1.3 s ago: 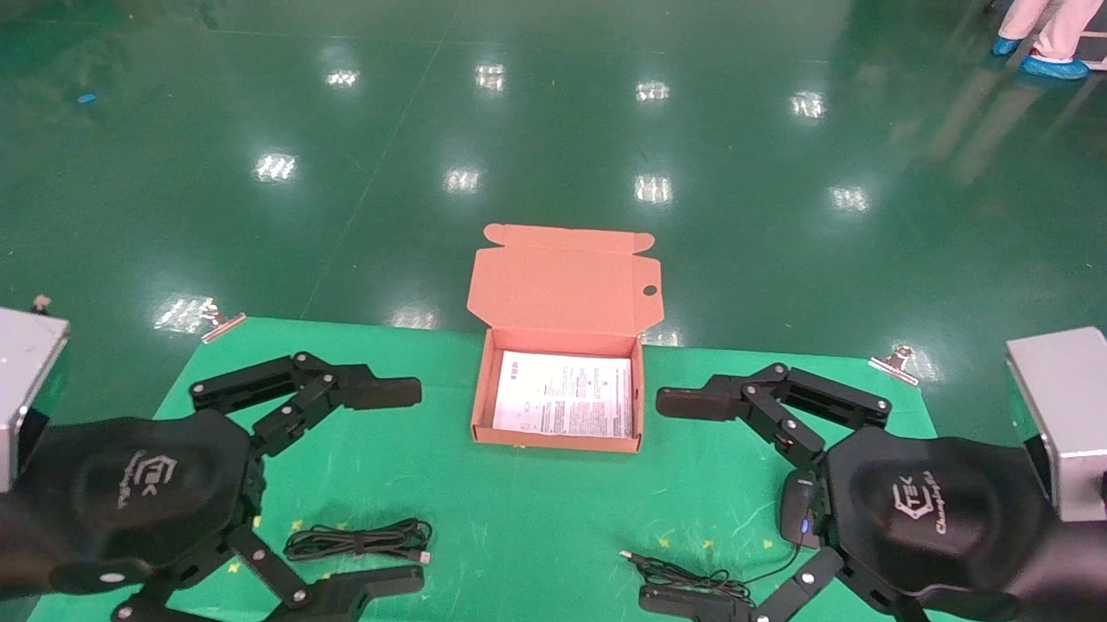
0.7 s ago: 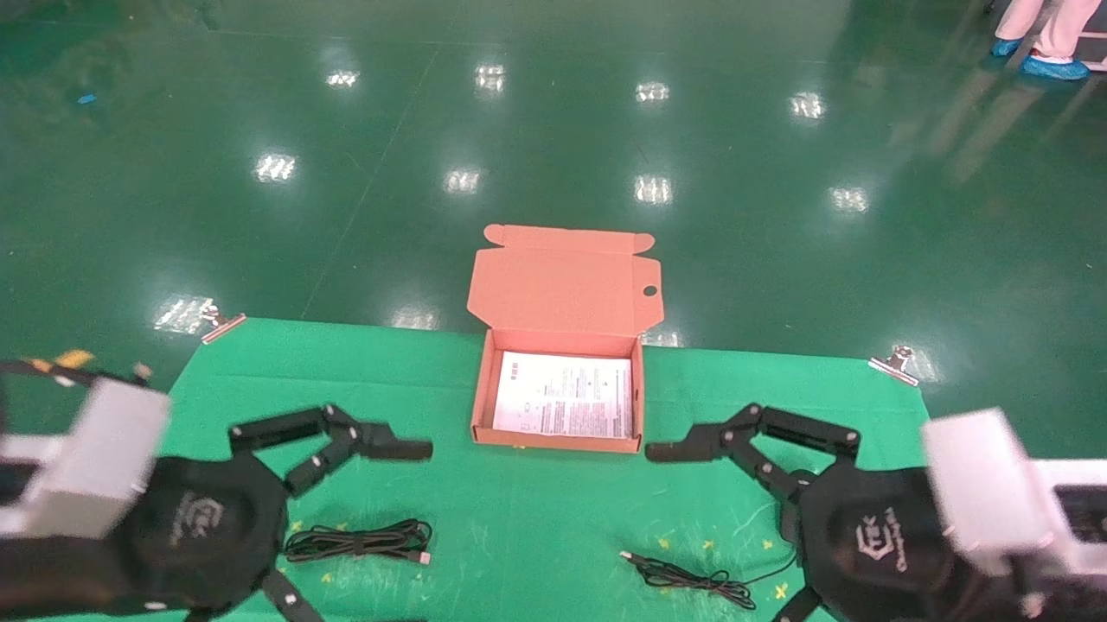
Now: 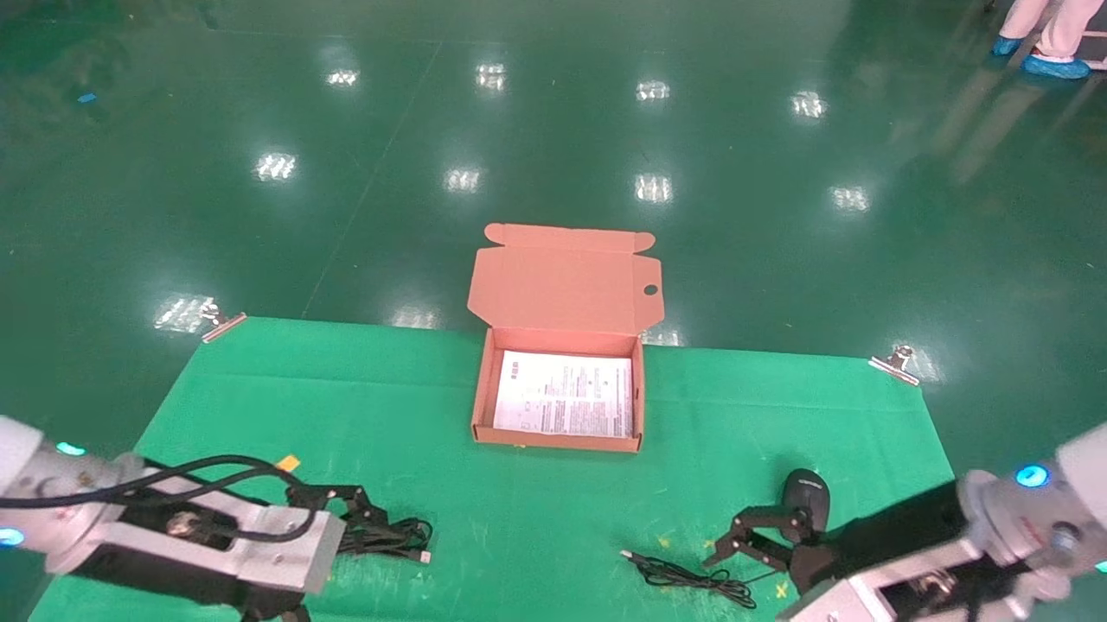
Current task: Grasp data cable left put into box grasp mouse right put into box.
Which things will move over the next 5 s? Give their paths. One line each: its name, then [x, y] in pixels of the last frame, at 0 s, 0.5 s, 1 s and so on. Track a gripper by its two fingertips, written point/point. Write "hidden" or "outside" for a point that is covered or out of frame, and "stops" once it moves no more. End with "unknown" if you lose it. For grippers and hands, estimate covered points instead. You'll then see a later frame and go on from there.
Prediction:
coiled black data cable: [358, 543] [358, 543] [358, 543] [358, 543] [358, 543] [359, 540] [360, 538] [360, 535] [351, 445] [347, 379] [344, 323]
black wired mouse: [803, 506] [803, 506] [803, 506] [803, 506] [803, 506] [803, 506] [803, 506] [803, 506] [801, 448] [731, 395] [644, 347]
robot's left gripper: outside/[413, 545] [345, 613]/[375, 530] [340, 574]/[356, 502] [345, 570]/[353, 502] [344, 577]/[347, 510] [347, 571]/[348, 512] [350, 560]/[351, 526] [352, 545]/[352, 535] [342, 426]/[343, 420] [380, 270]/[380, 264] [385, 198]/[385, 191]
robot's right gripper: outside/[694, 570] outside/[735, 553] [749, 609]/[713, 538] [735, 618]/[704, 548] outside/[706, 553] [733, 618]/[707, 555] [724, 606]/[709, 570] [720, 582]/[716, 572] [721, 387]/[720, 381] [609, 190]/[610, 184] [560, 127]/[560, 120]

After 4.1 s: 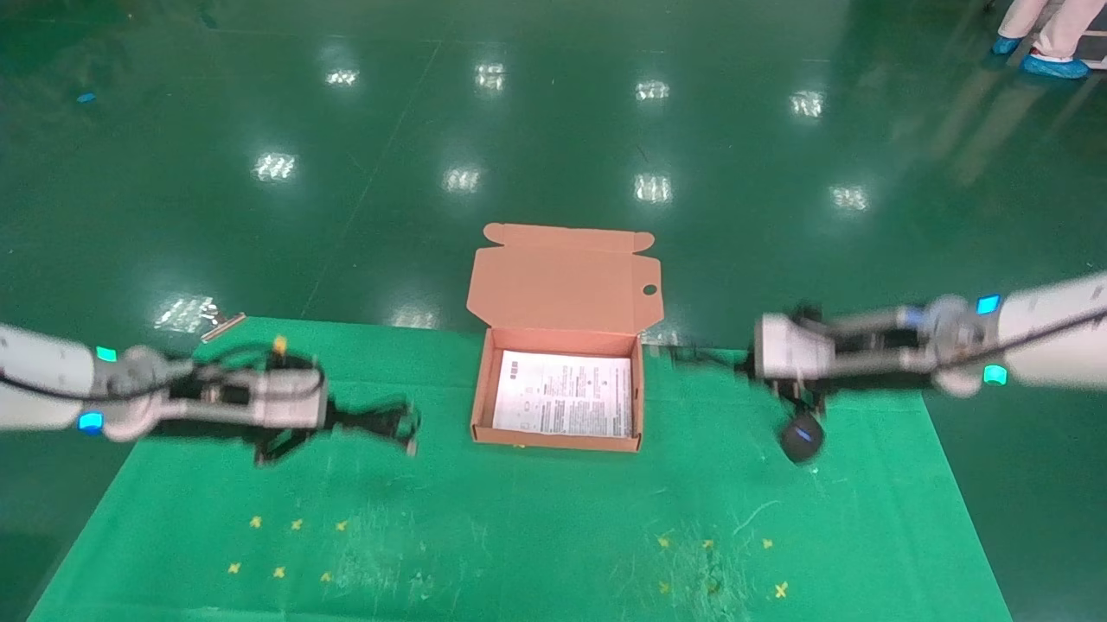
coiled black data cable: [349, 423] [346, 367] [344, 312] [341, 256] [260, 275] [249, 282] [279, 288] [431, 323] [559, 367] [571, 389] [557, 409]
black wired mouse: [801, 434] [714, 385] [627, 337] [540, 289] [539, 357] [519, 397] [529, 403] [534, 412] stops
robot's left gripper: [347, 389]/[348, 383] [384, 248]/[384, 242] [383, 199]/[383, 192] [349, 241]/[349, 235] [282, 272]/[281, 266] [219, 291]/[219, 285] [228, 295]/[228, 289] [343, 315]/[343, 310] [497, 352]/[498, 346] [552, 387]/[553, 381] [537, 363]/[538, 348]
robot's right gripper: [708, 335]/[708, 329] [589, 168]/[590, 161] [558, 129]/[559, 121] [551, 166]/[551, 159] [526, 234]/[526, 228] [512, 311]/[513, 305] [554, 364]/[555, 359] [586, 342]/[589, 328] [704, 314]/[715, 273] [764, 346]/[785, 275] [760, 312]/[783, 235]

